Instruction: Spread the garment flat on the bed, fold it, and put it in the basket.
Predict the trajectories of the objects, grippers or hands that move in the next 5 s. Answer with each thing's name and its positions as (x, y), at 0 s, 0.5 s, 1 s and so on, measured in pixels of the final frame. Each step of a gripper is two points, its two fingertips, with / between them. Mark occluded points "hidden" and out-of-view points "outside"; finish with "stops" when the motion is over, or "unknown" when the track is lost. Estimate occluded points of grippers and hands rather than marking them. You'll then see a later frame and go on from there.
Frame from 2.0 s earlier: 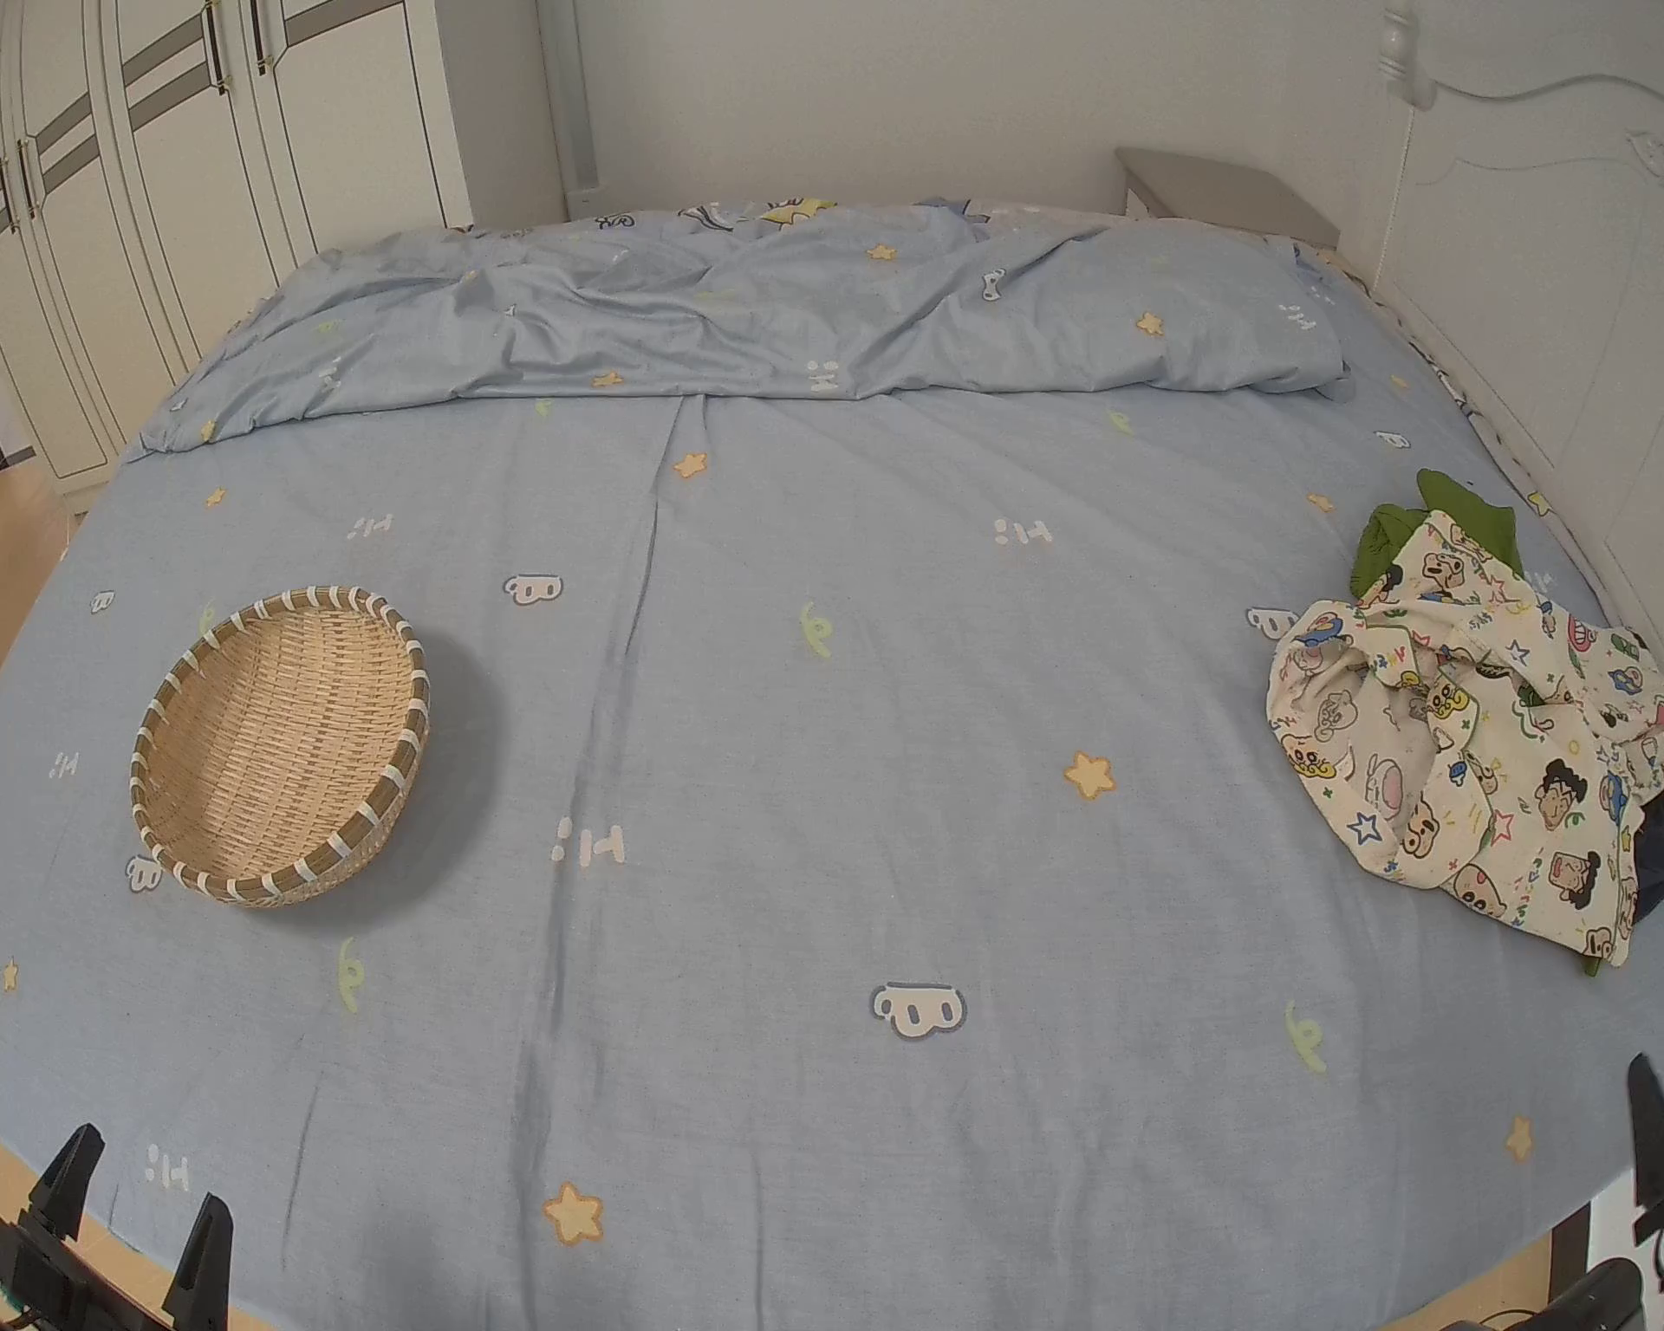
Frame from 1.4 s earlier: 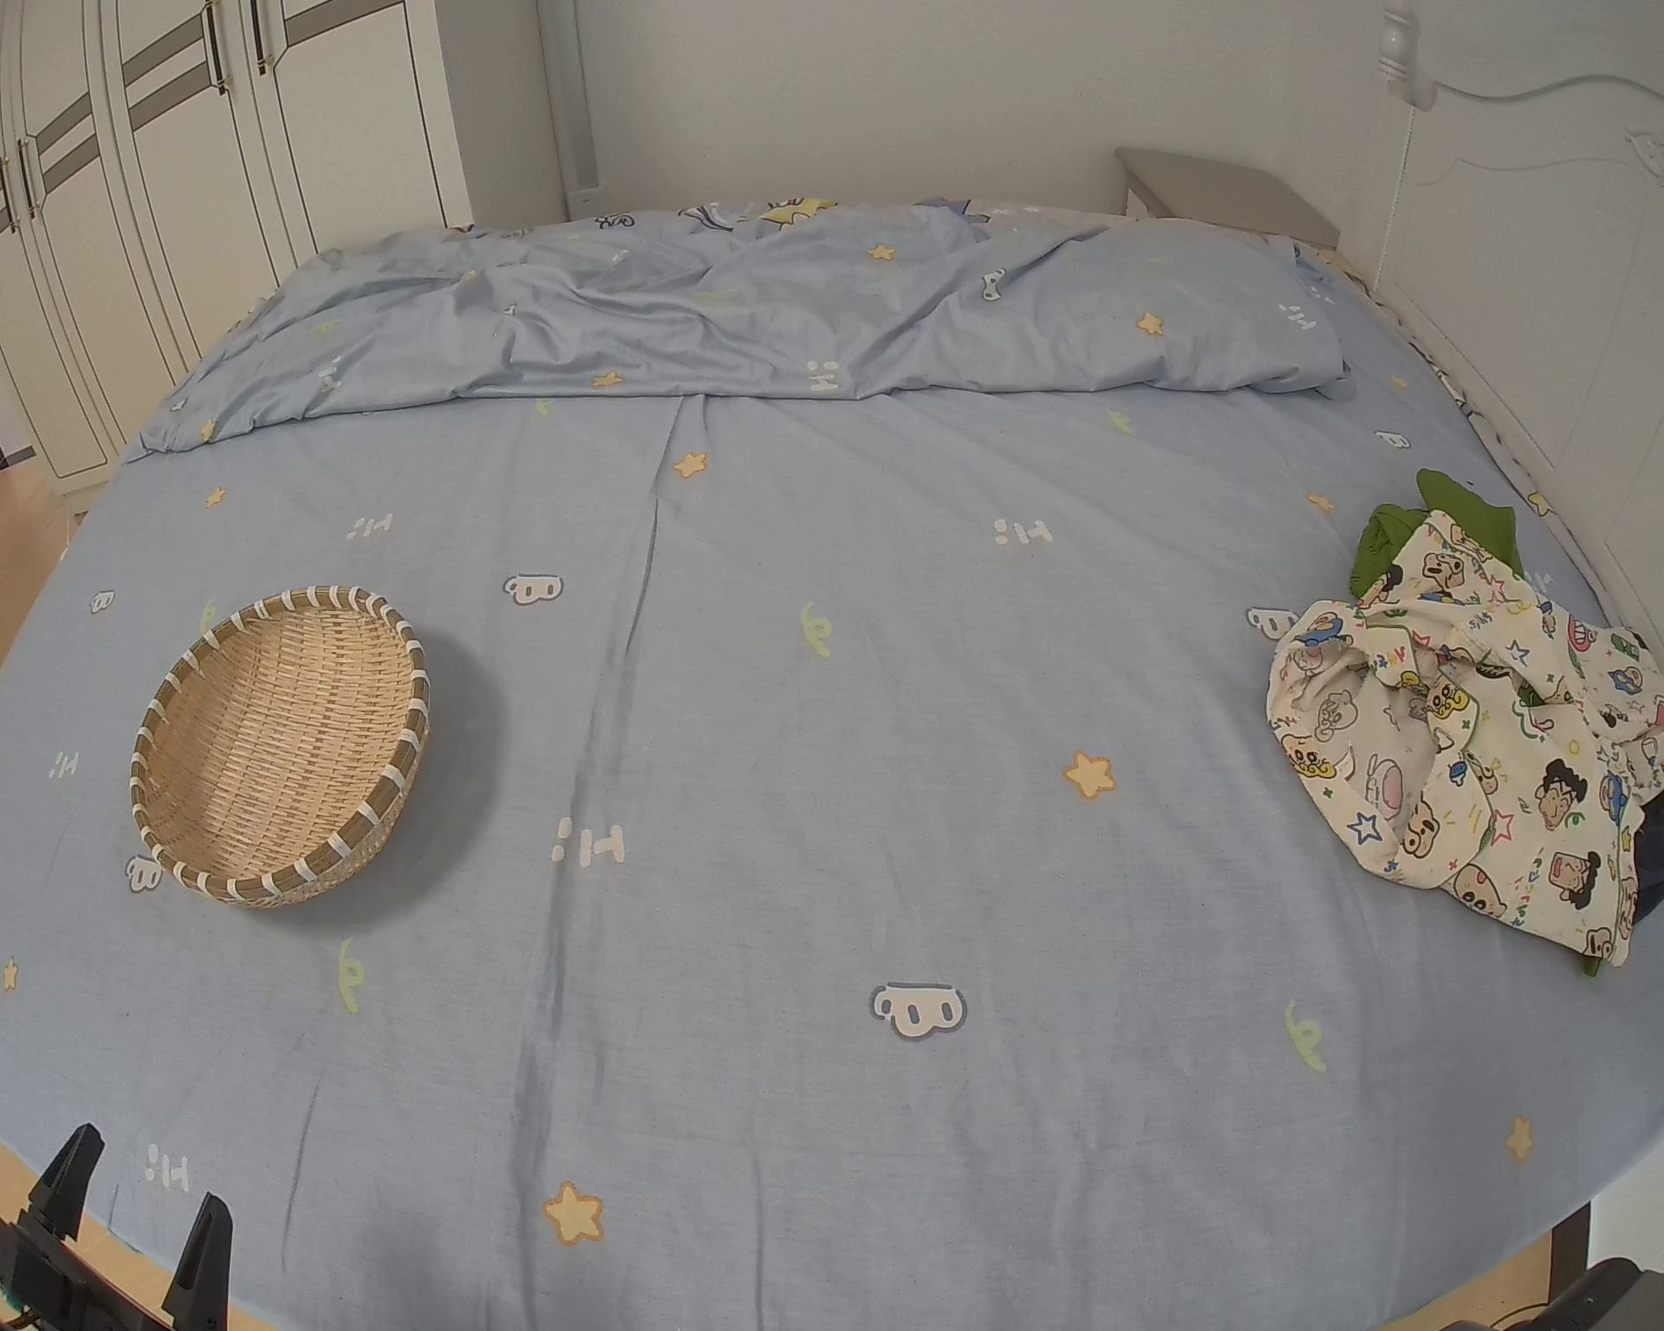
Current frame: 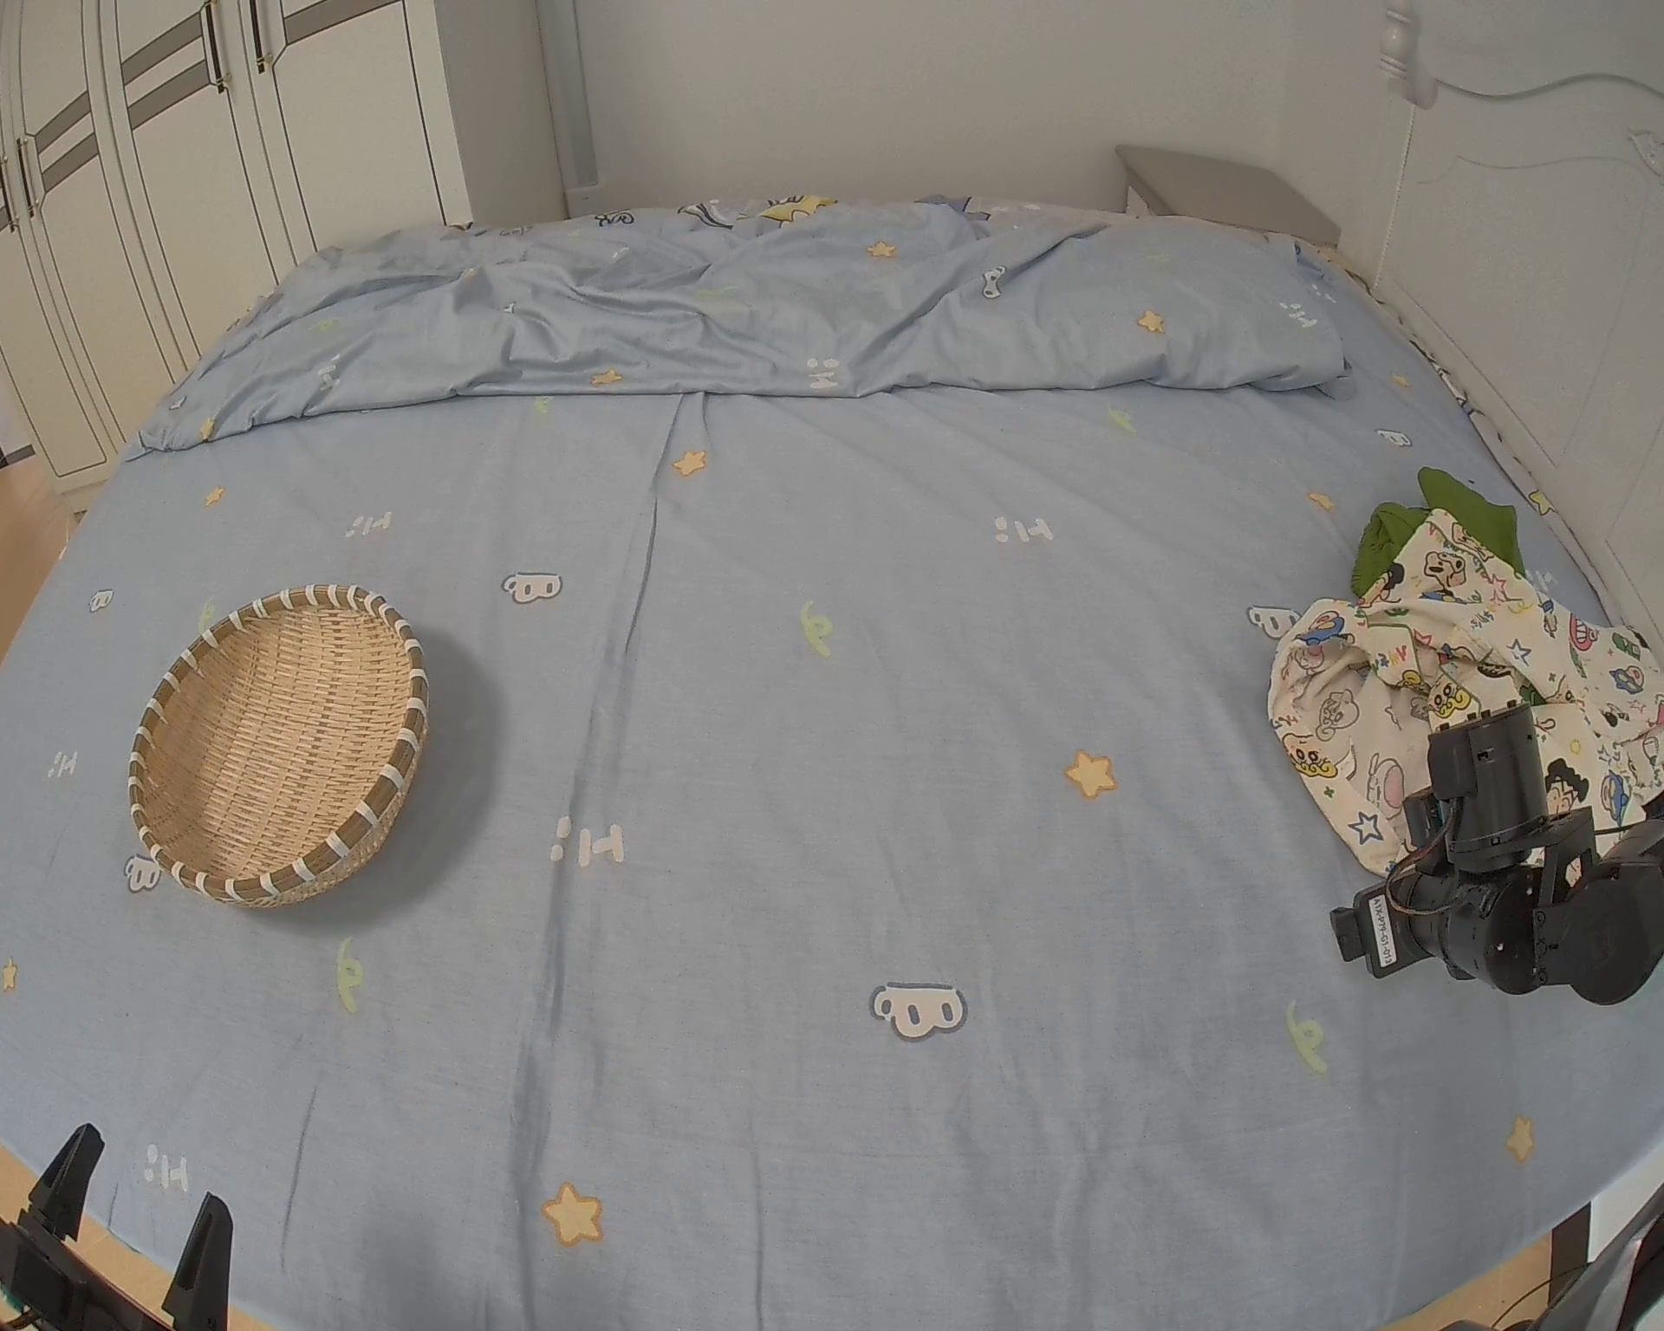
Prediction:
cream cartoon-print pajama shirt: (1472, 743) (1472, 743) (1472, 743) (1472, 743) (1477, 741) (1477, 743) (1311, 810) (1146, 876) (1071, 895) stops
robot's right gripper: (1331, 916)/(1447, 858) (1327, 912)/(1441, 856) (1323, 872)/(1437, 827) (1338, 863)/(1431, 828) (1386, 834)/(1393, 832) (1353, 832)/(1360, 830) (1135, 833)/(1144, 832) (795, 789)/(807, 788) (637, 906)/(796, 876) (792, 897)/(958, 874) (1213, 809)/(1334, 806)

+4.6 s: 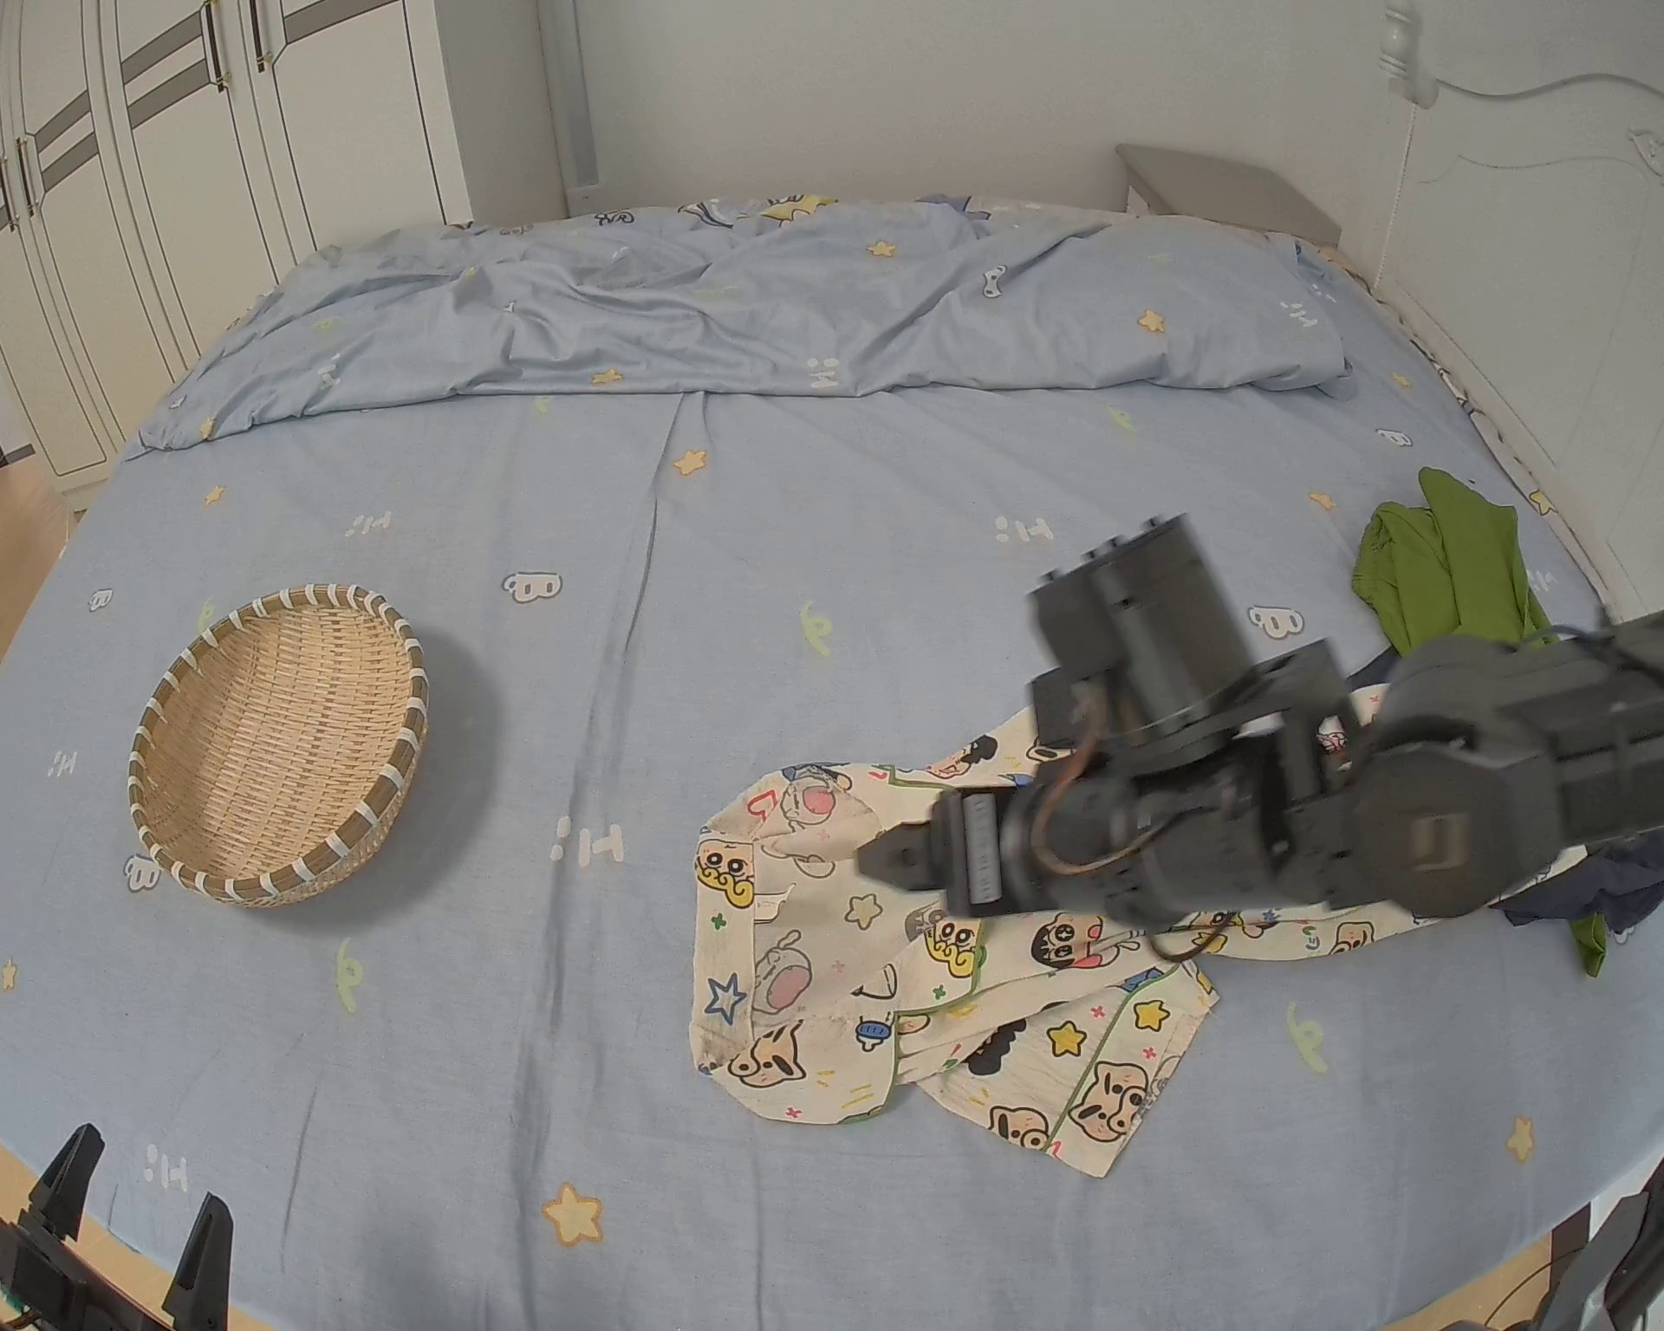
cream cartoon-print pajama shirt: (1061, 897) (1061, 897) (1061, 897) (1061, 897) (1061, 897) (1061, 897) (1063, 897) (1060, 889) (1003, 860) (915, 827) (913, 828)
robot's left gripper: (86, 1118)/(205, 1191) (87, 1118)/(209, 1195) (30, 1036)/(112, 1151) (255, 913)/(304, 937) (599, 1004)/(717, 1043) (666, 1004)/(790, 1051) (721, 1004)/(815, 1039) (763, 969)/(772, 971) (592, 755)/(599, 752) (516, 656)/(524, 650) (467, 710)/(556, 645)
robot's right gripper: (859, 861)/(1022, 845) (1279, 816)/(1388, 810) (1370, 787)/(1464, 781) (1362, 792)/(1460, 784) (1359, 815)/(1459, 796) stops

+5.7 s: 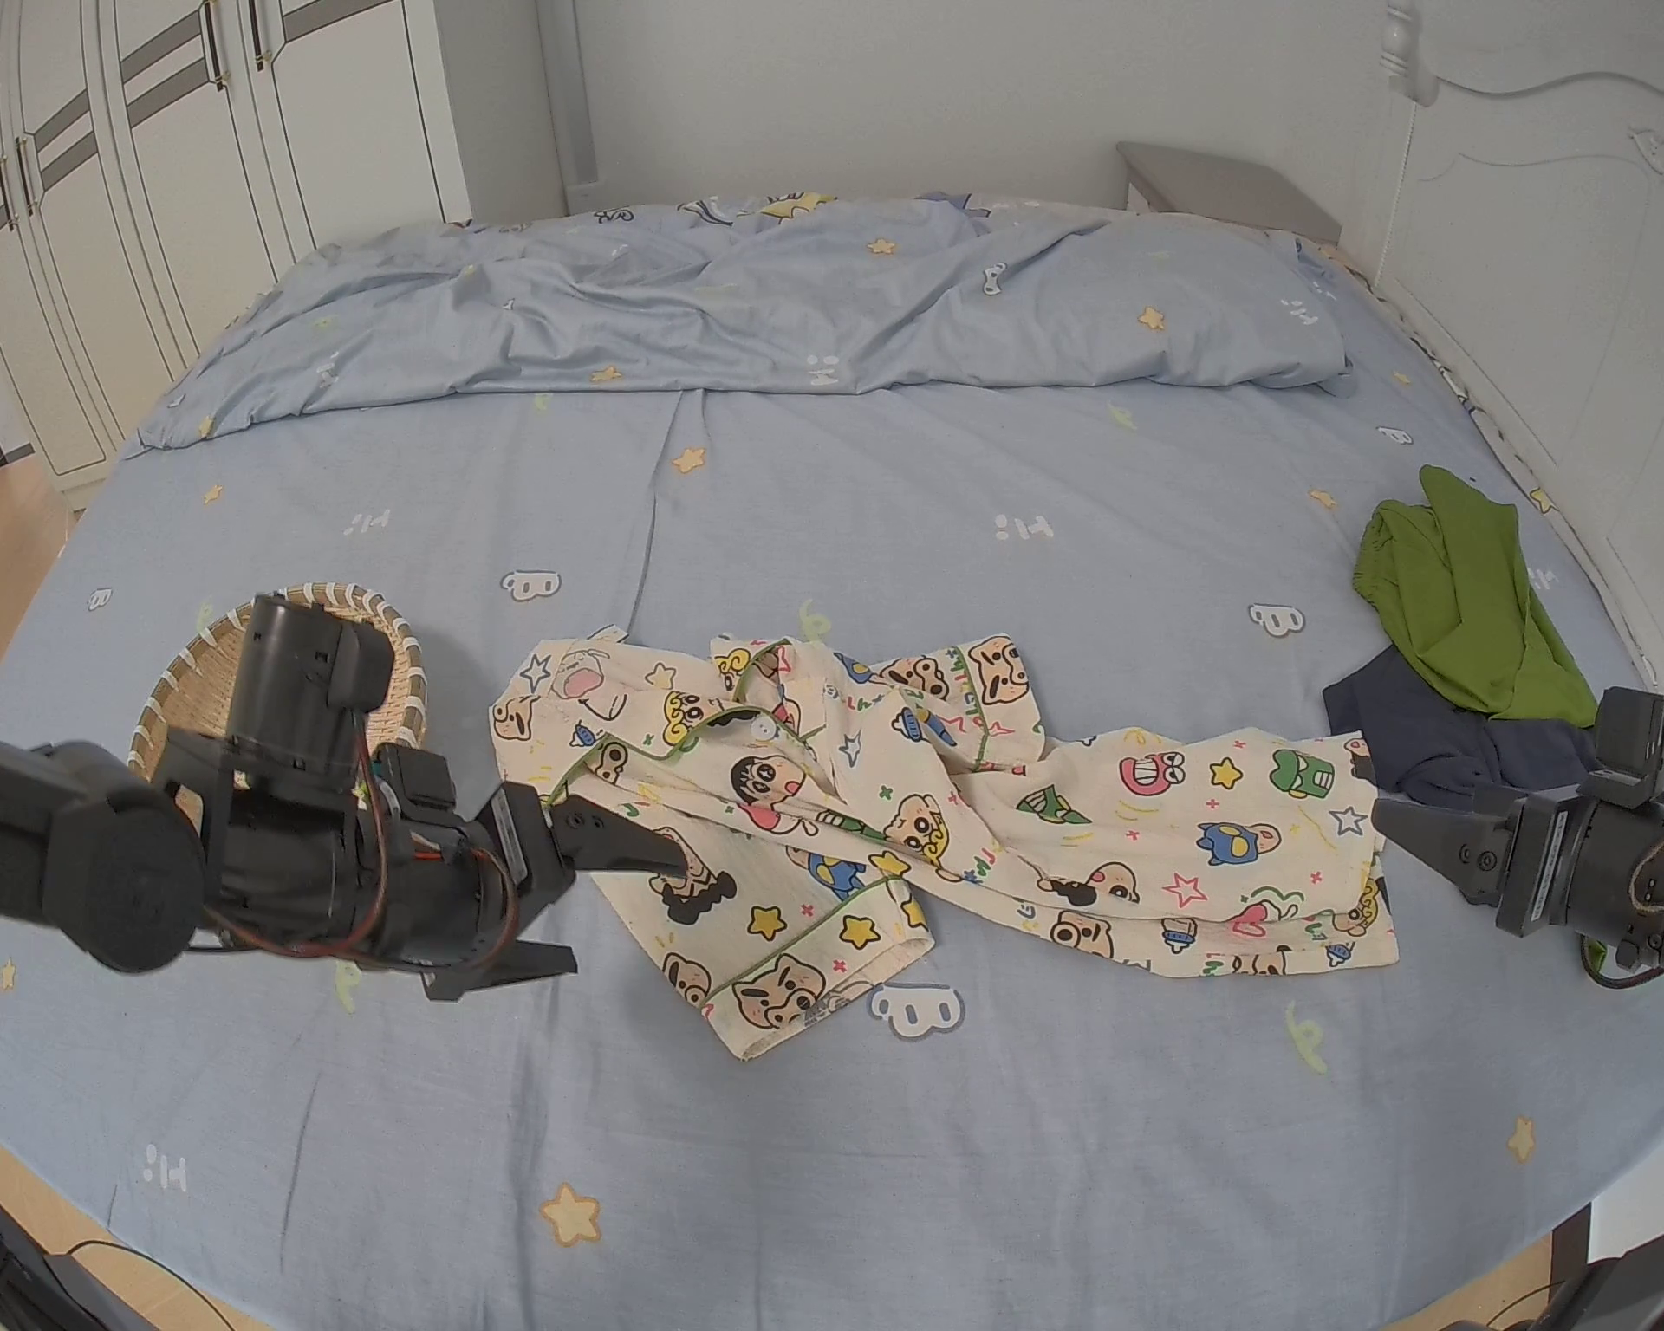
cream cartoon-print pajama shirt: (910, 829) (910, 829) (910, 829) (908, 830) (897, 836) (853, 912) (834, 949) (829, 957) stops
robot's left gripper: (567, 939)/(670, 842) (656, 1013)/(755, 925) (697, 1009)/(792, 925) (743, 995)/(782, 961) (710, 1013)/(716, 1007) (499, 1172)/(504, 1168) (427, 1239)/(431, 1236) (418, 1244)/(423, 1242) stops
robot's right gripper: (1369, 816)/(1467, 796) (1369, 814)/(1467, 794) (1369, 816)/(1467, 795) (1369, 816)/(1467, 795) (1371, 810)/(1468, 791) (1377, 878)/(1467, 859) (1350, 1016)/(1417, 1014) (1296, 1029)/(1350, 1041) (1283, 1020)/(1334, 1045) (1274, 989)/(1318, 1021) (1293, 1021)/(1295, 1023)

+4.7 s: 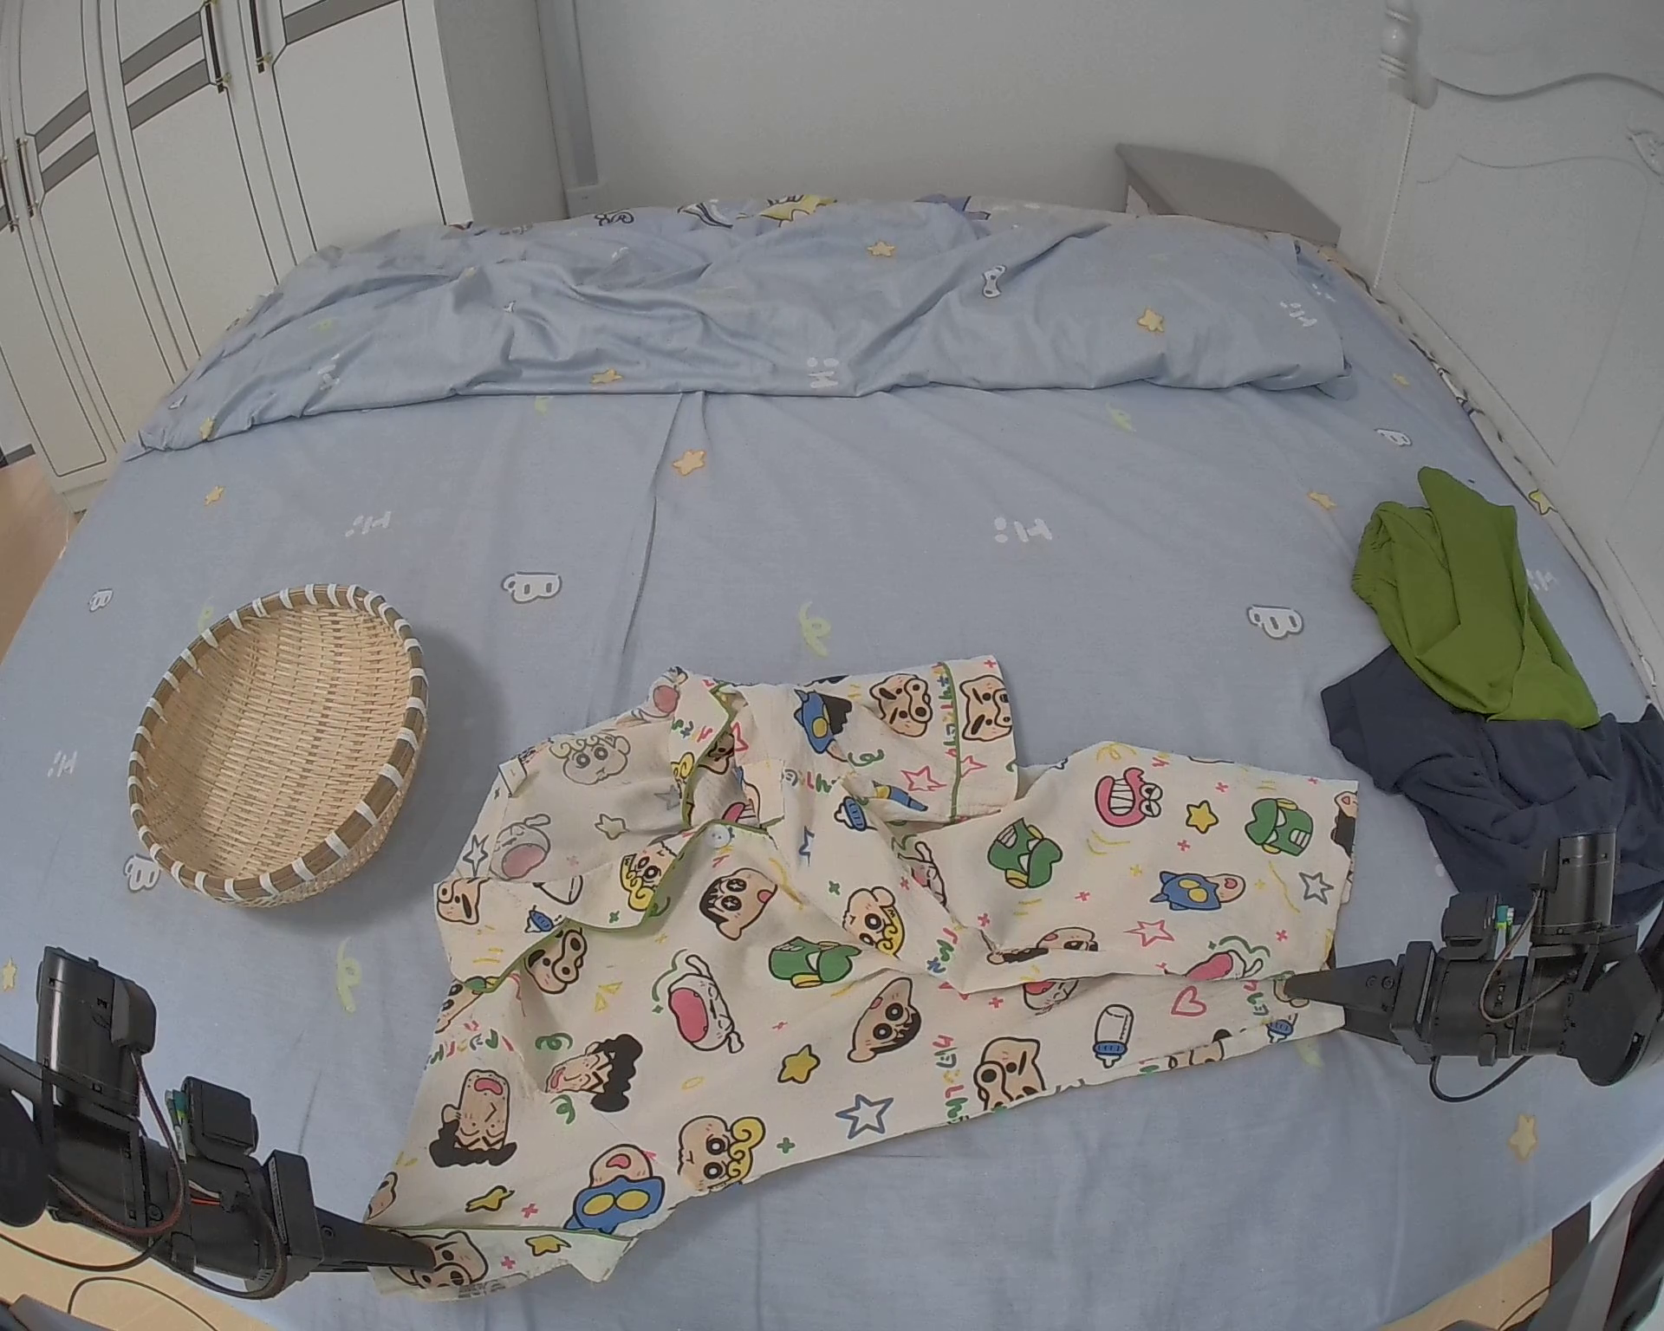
cream cartoon-print pajama shirt: (827, 959) (829, 964) (824, 985) (840, 1019) (847, 1047) (854, 1068) (859, 1083) (863, 1087) (863, 1087) (863, 1085) (865, 1016)
robot's left gripper: (416, 1244)/(421, 1242) (414, 1243)/(418, 1240) (402, 1273)/(407, 1270) (365, 1272)/(369, 1270) (359, 1305)/(364, 1304) outside outside outside outside (329, 1269)/(413, 1267) (331, 1275)/(416, 1278)
robot's right gripper: (1275, 998)/(1310, 1028) (1299, 1025)/(1301, 1028) (1317, 1057)/(1319, 1059) (1336, 1181)/(1339, 1182) (1347, 1230)/(1351, 1231) (1352, 1237)/(1355, 1238) (1362, 1234)/(1366, 1235) (1358, 1233)/(1370, 1233) (1340, 1205)/(1397, 1212) (1369, 1170)/(1420, 1177) (1370, 1169)/(1421, 1176)

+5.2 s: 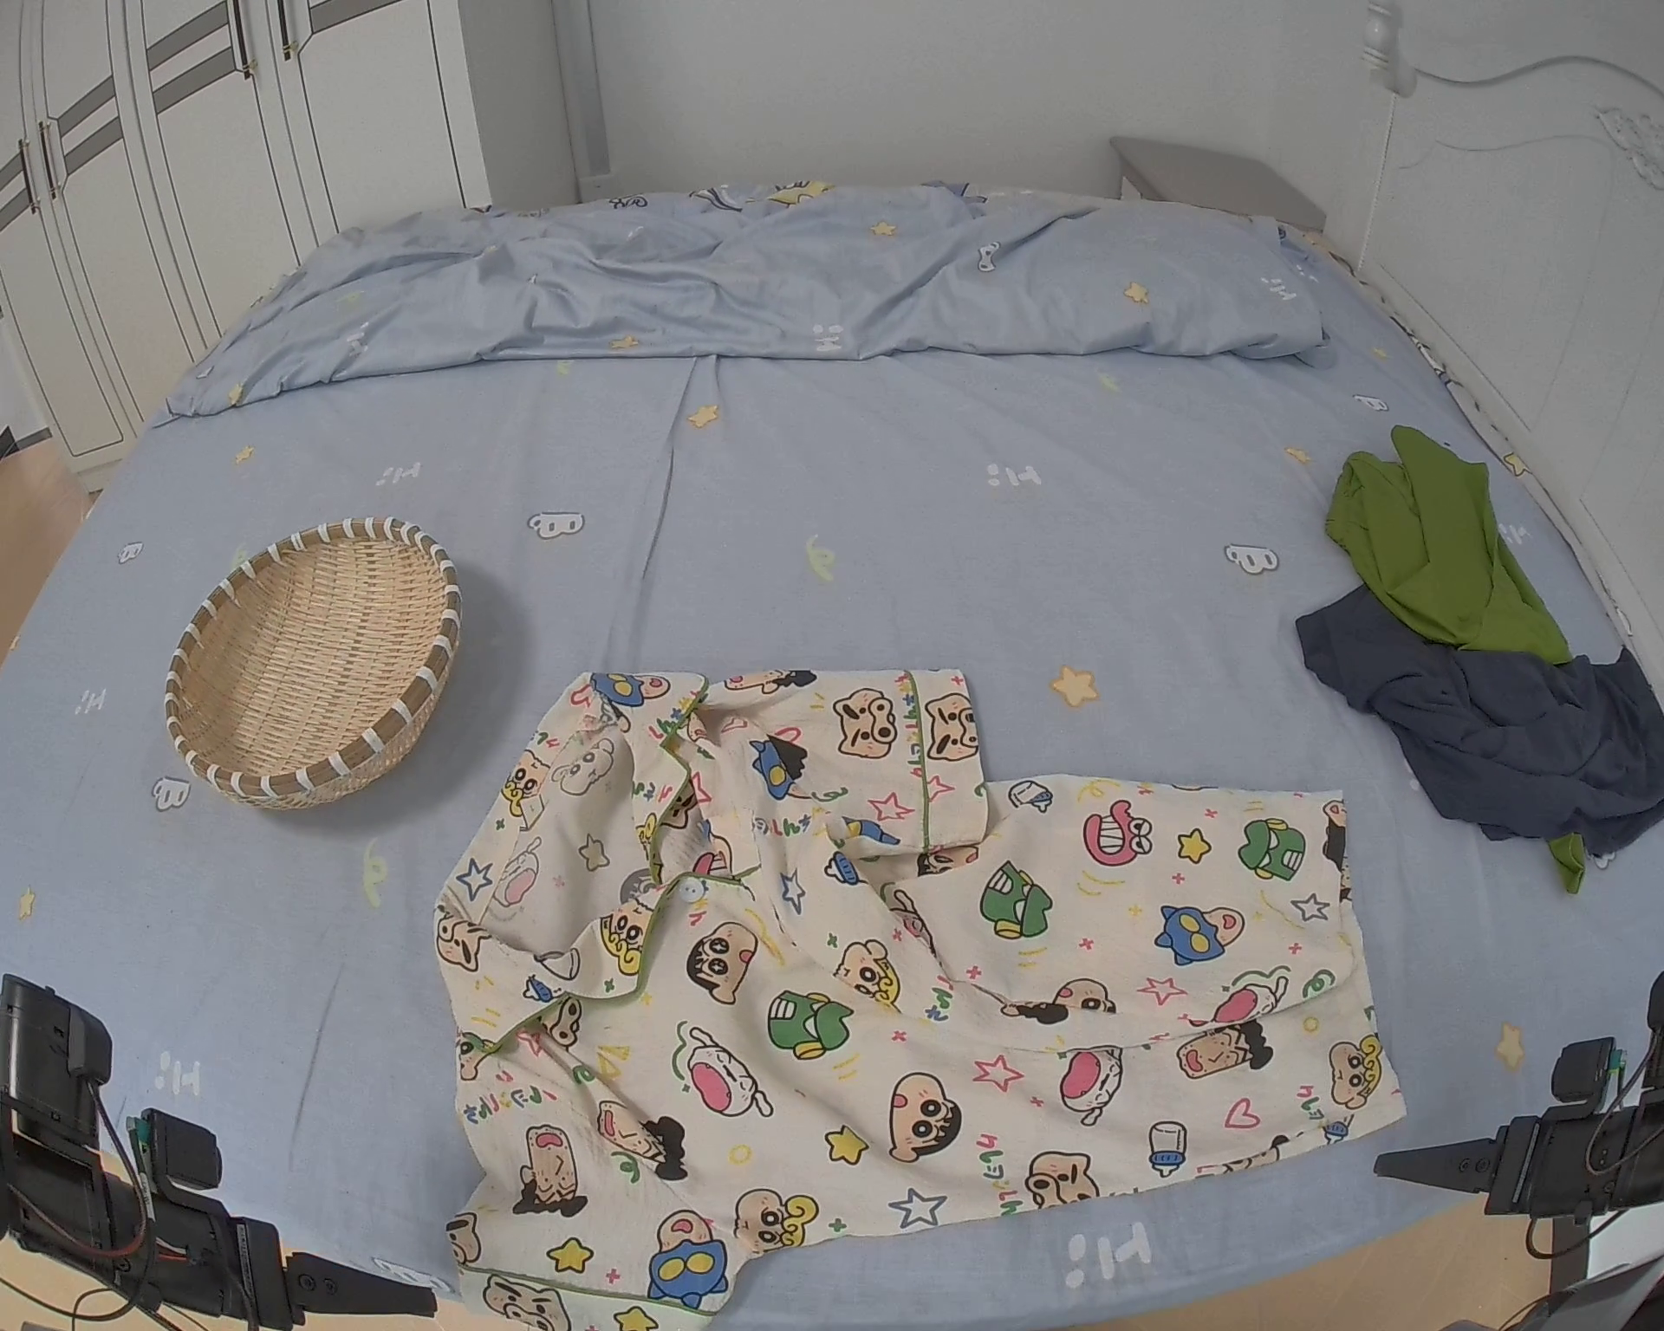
cream cartoon-print pajama shirt: (866, 983) (866, 967) (866, 962) (866, 962) (866, 962) (866, 962) (866, 962) (866, 962) (862, 955) (858, 946) (854, 938)
robot's left gripper: (336, 1278)/(420, 1287) (348, 1187)/(418, 1220) (485, 783)/(575, 760) (580, 568)/(695, 539) (667, 558)/(790, 548) (701, 606)/(820, 601) (703, 629)/(819, 625) (721, 642)/(804, 641) (755, 632)/(761, 631) (663, 538)/(669, 536) (614, 520)/(620, 518)
robot's right gripper: (1370, 1168)/(1422, 1174) (1410, 1071)/(1459, 1070) (1437, 788)/(1483, 799) (1394, 721)/(1448, 733) (1368, 744)/(1429, 750) (1365, 746)/(1426, 752) (1365, 746)/(1426, 752) (1364, 747)/(1426, 752) (1364, 747)/(1425, 752) (1365, 739)/(1426, 745) (1355, 752)/(1418, 760)

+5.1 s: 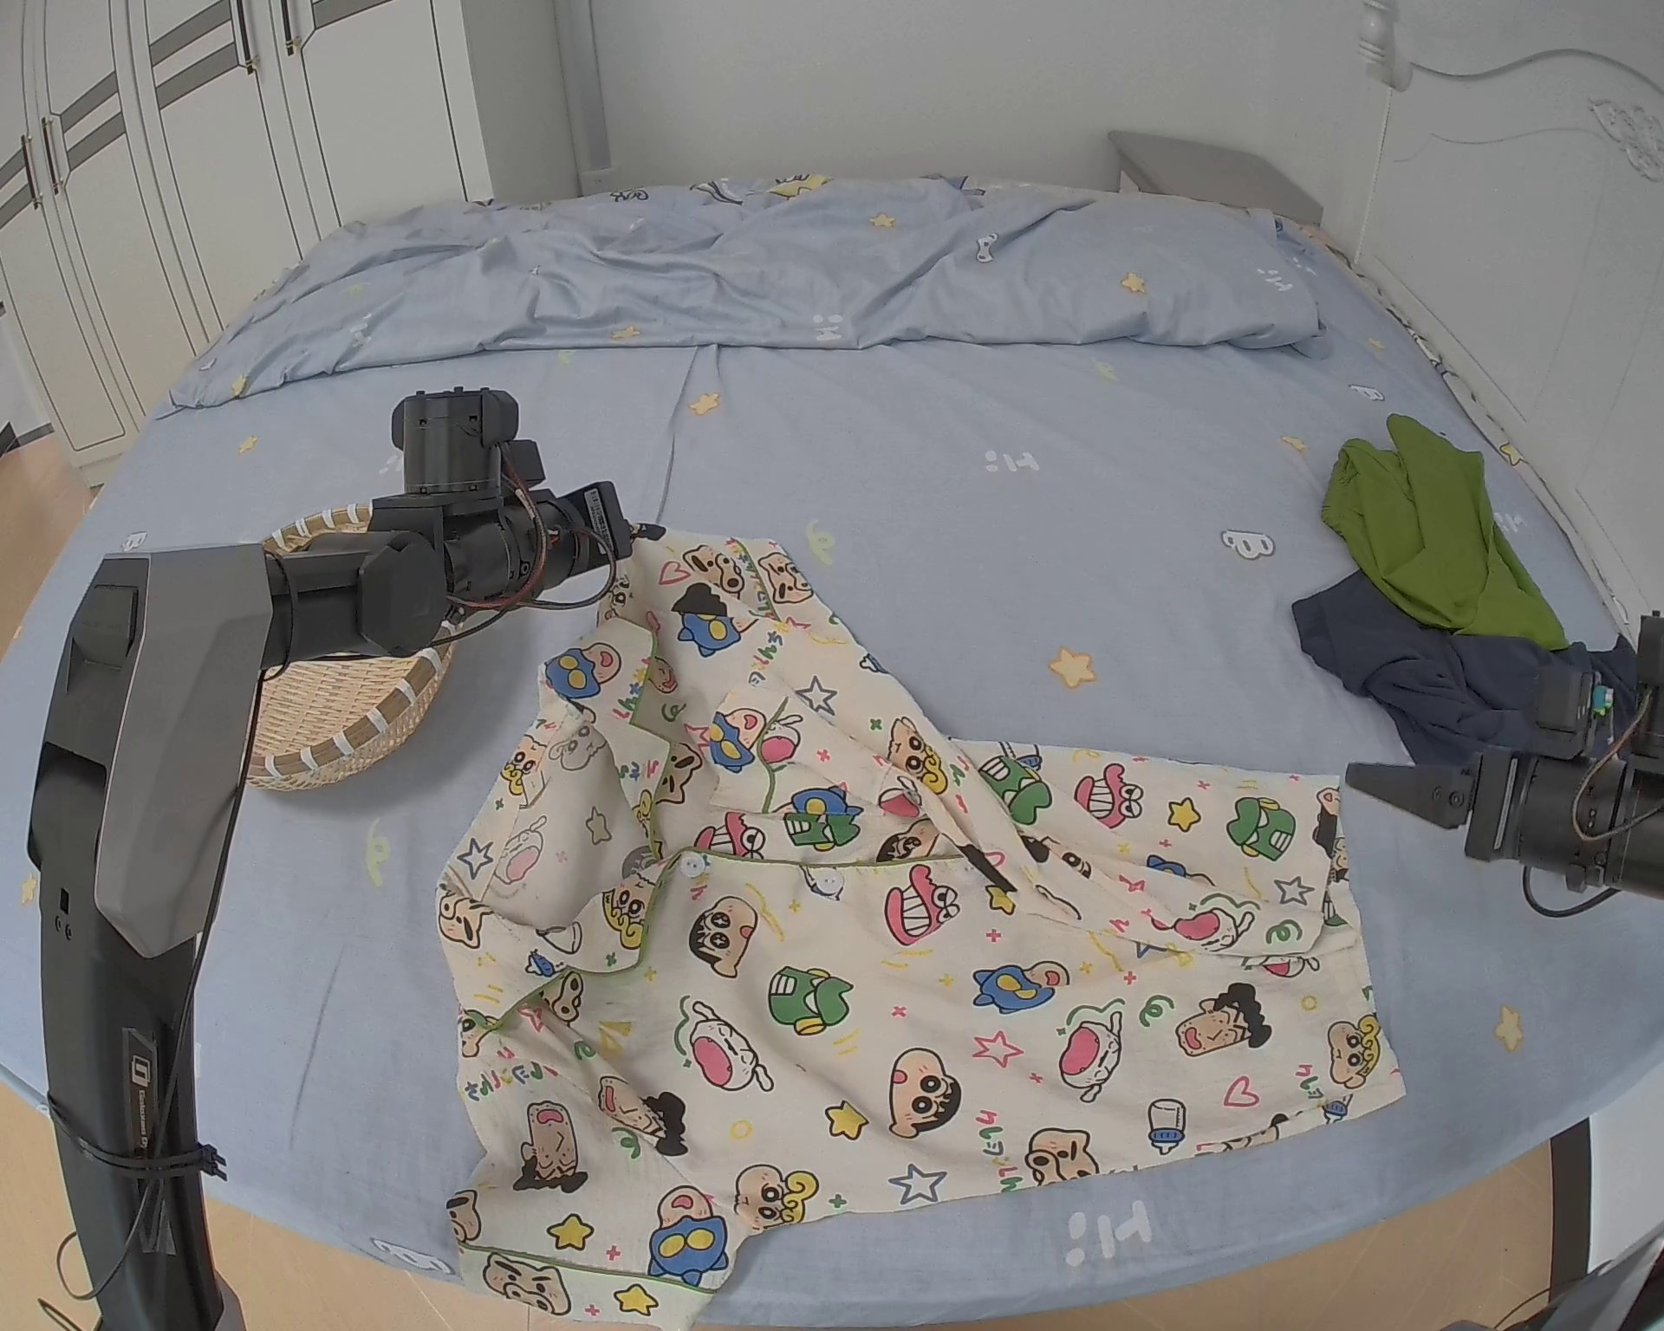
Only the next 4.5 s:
cream cartoon-print pajama shirt: (853, 936) (853, 936) (853, 936) (853, 936) (853, 936) (856, 982) (859, 1028) (861, 1054) stops
robot's left gripper: (611, 520)/(617, 518) (614, 520)/(619, 518) (621, 517)/(626, 515) (620, 511)/(626, 508) (633, 530)/(639, 527) (640, 562)/(646, 559) (649, 570)/(654, 567) (645, 556)/(651, 555) stops
robot's right gripper: (1342, 779)/(1408, 777) (1253, 959)/(1329, 927) (1233, 972)/(1309, 940) (1234, 966)/(1310, 935) (1233, 966)/(1309, 936) (1232, 967)/(1308, 936) (1239, 972)/(1315, 940) (1295, 989)/(1362, 951) (1312, 1061)/(1379, 1024) (1231, 1123)/(1306, 1084)

